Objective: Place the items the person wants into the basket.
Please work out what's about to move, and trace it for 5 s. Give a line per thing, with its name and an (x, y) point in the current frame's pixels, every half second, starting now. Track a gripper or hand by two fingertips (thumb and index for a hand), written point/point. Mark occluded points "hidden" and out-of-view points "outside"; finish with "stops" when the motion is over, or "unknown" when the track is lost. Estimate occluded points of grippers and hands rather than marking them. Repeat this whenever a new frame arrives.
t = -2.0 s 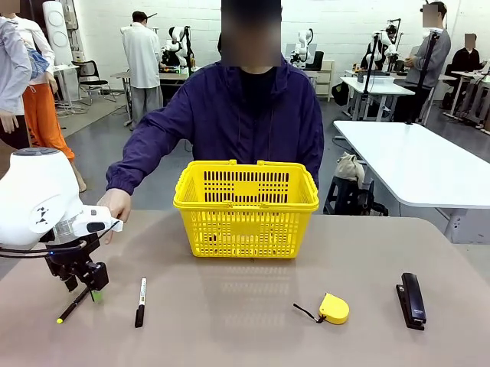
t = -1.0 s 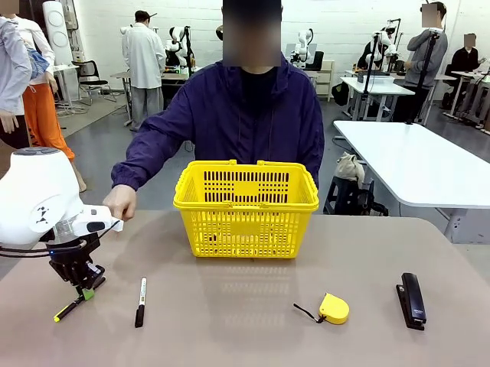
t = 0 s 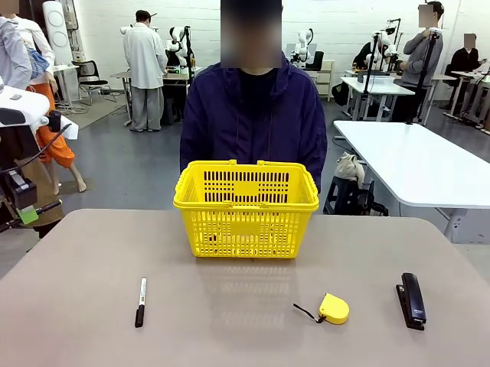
black pen with yellow tip: (28, 216) (29, 215) (45, 206) (127, 160) (190, 148) (217, 160) (221, 164) (223, 172) (227, 194) (228, 202) (229, 218)
robot's left gripper: (29, 222)/(26, 220) (30, 218)/(27, 216) (32, 217)/(29, 214) (130, 157)/(129, 154) (200, 147)/(199, 145) (226, 165)/(225, 163) (226, 165)/(225, 163) (229, 175)/(228, 173) (233, 195)/(233, 194) (234, 205)/(233, 203) (236, 208)/(234, 198)

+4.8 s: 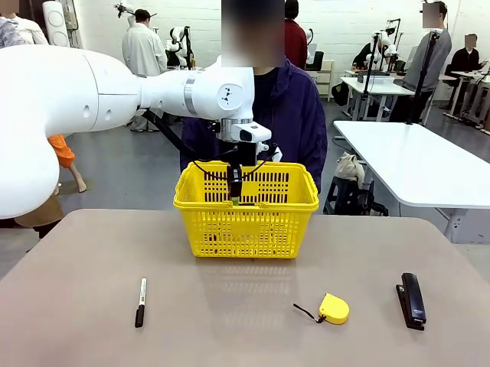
black pen with yellow tip: (230, 204) (229, 239) stops
robot's left gripper: (235, 210)/(234, 202) (235, 207)/(233, 195) (235, 206)/(233, 194) (236, 198)/(233, 185) (203, 159)/(199, 142) (132, 200)/(129, 177) (114, 204)/(108, 181) (115, 204)/(109, 181) (114, 204)/(109, 181) (76, 196)/(83, 172) (9, 220)/(26, 193)

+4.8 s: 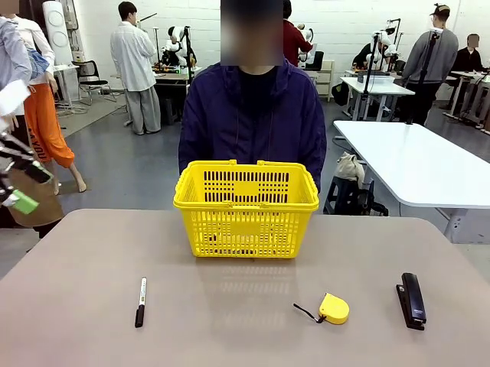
hand on the right: outside outside outside (353, 161)/(366, 166) (332, 234)/(342, 256) (328, 230)/(338, 252) (328, 228)/(339, 248) (332, 228)/(342, 247) (336, 229)/(345, 248) stops
robot's left gripper: (31, 209)/(46, 182) outside/(1, 202) outside outside outside outside outside outside stops
robot's right gripper: outside outside outside outside outside outside outside outside (461, 225)/(435, 231) (420, 256)/(392, 268) (416, 255)/(389, 267)

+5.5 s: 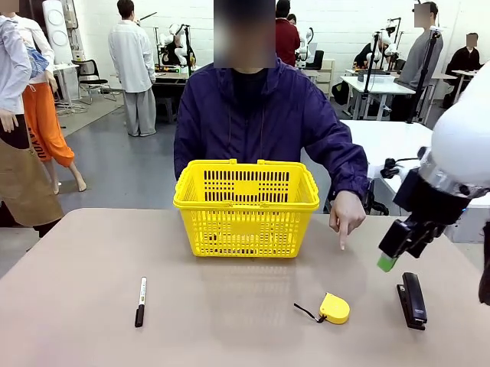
yellow tape measure: (334, 309) (334, 309) (334, 309) (334, 309) (334, 309) (334, 309) (334, 309) (334, 309) (332, 310) (342, 268) (357, 213)
hand on the right: (336, 231)/(342, 249) (335, 231)/(342, 249) outside outside outside outside outside outside outside (324, 216)/(332, 223) outside
robot's right gripper: (413, 256)/(385, 268) (371, 280)/(338, 295) (370, 286)/(334, 300) (357, 295)/(326, 312) (352, 298)/(328, 320) (346, 292)/(327, 316) (345, 297)/(328, 322) (340, 312)/(331, 327) (340, 307)/(329, 325) (351, 269)/(335, 283) (375, 207)/(352, 216)

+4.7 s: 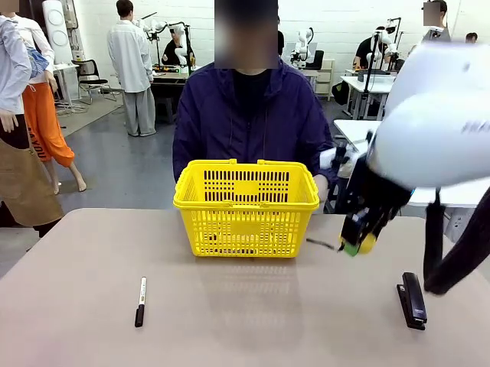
yellow tape measure: (358, 240) (356, 194) (356, 194) (347, 190) (283, 174) (272, 186) (262, 198) (260, 209) (261, 228) (262, 236) (262, 236)
robot's right gripper: (368, 242)/(349, 255) (371, 197)/(347, 205) (370, 197)/(345, 204) (364, 195)/(339, 201) (294, 179)/(273, 183) (276, 182)/(258, 188) (271, 200)/(254, 206) (269, 209)/(254, 216) (270, 206)/(250, 217) (270, 201)/(248, 213) (280, 186)/(257, 197)

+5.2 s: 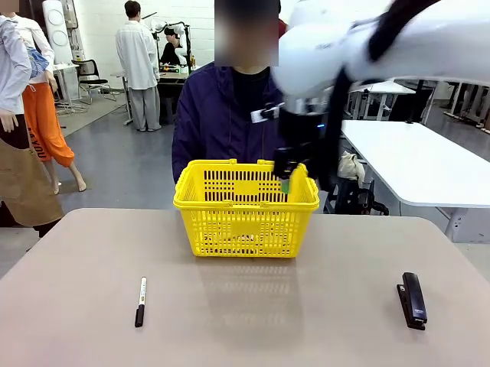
robot's right gripper: (307, 180)/(282, 193) (411, 201)/(384, 219) (415, 207)/(389, 221) (415, 207)/(389, 221) (415, 207)/(389, 221) (415, 207)/(389, 221) (417, 202)/(392, 214) (477, 171)/outside outside outside outside

